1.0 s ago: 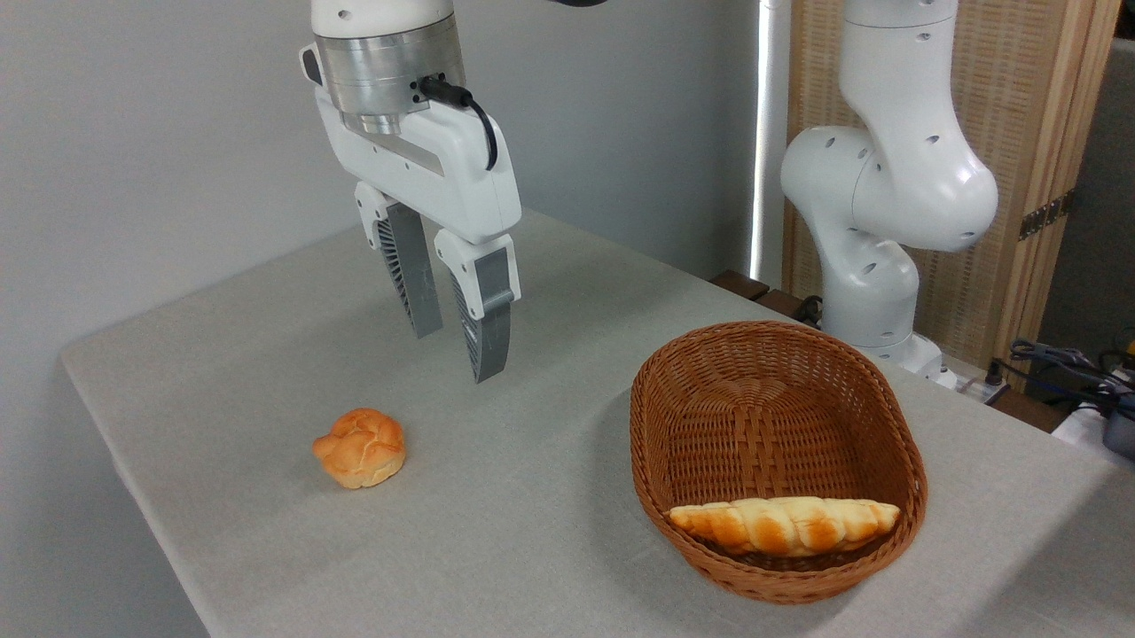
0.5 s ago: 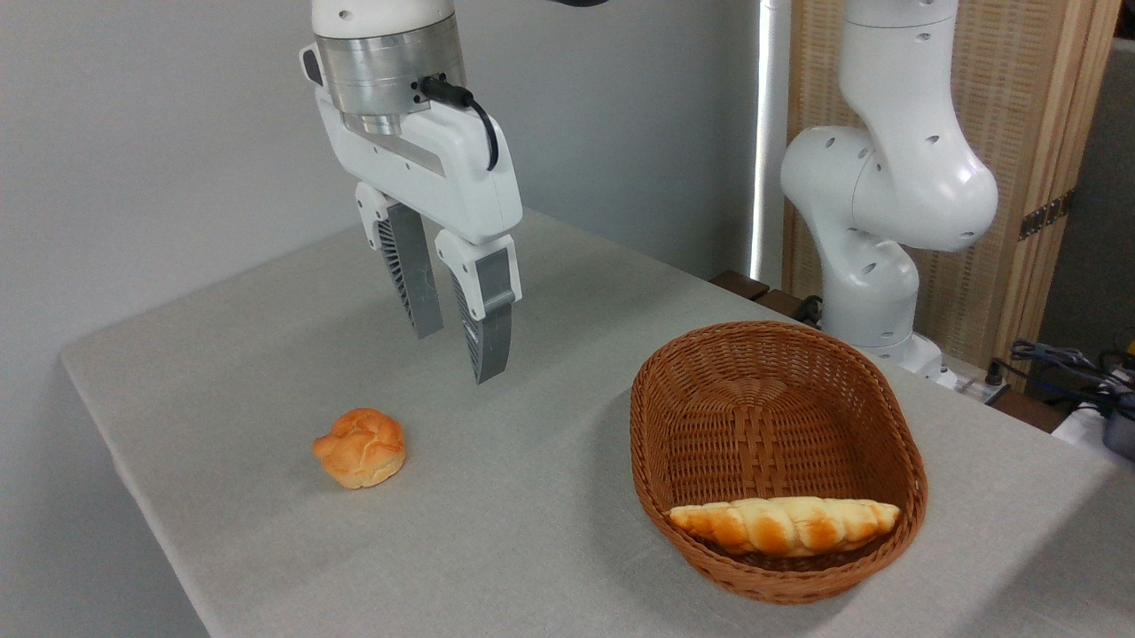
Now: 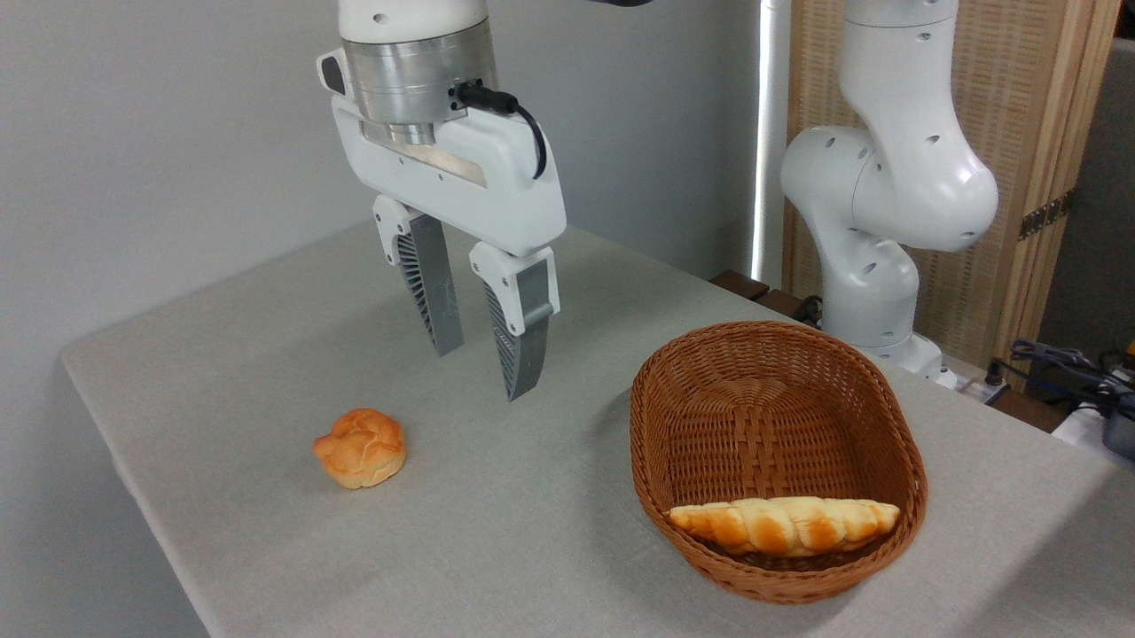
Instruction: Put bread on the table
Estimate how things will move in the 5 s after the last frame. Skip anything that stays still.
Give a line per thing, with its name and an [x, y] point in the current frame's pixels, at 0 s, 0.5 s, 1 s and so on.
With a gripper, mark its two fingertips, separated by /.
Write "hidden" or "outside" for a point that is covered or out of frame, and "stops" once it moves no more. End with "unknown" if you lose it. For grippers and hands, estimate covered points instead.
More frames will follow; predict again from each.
long braided bread: [784, 526] [784, 526] [784, 526] [783, 519] [780, 506] [777, 494] [714, 495] [608, 503] [503, 511] [450, 522] [430, 534]
robot gripper: [449, 351]/[520, 397] [613, 375]/[669, 432] [704, 447]/[728, 509] [729, 484]/[748, 545] [740, 490]/[759, 545] [745, 488]/[762, 530] [686, 491]/[694, 527] [586, 495]/[583, 532] [485, 498]/[472, 537] [435, 502]/[414, 544] [417, 507]/[392, 553]

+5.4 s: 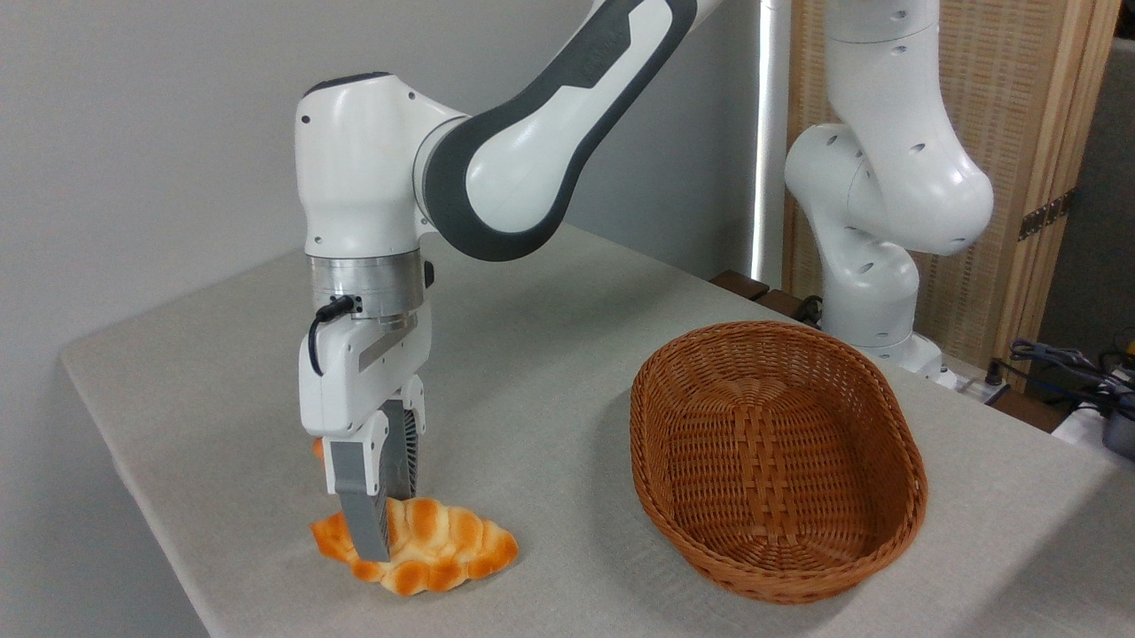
robot gripper: [403, 510]/[374, 560] [395, 434]/[395, 489] [406, 381]/[447, 447] [413, 332]/[464, 390] [422, 306]/[479, 358] [433, 313]/[491, 363] [445, 321]/[504, 369] stops

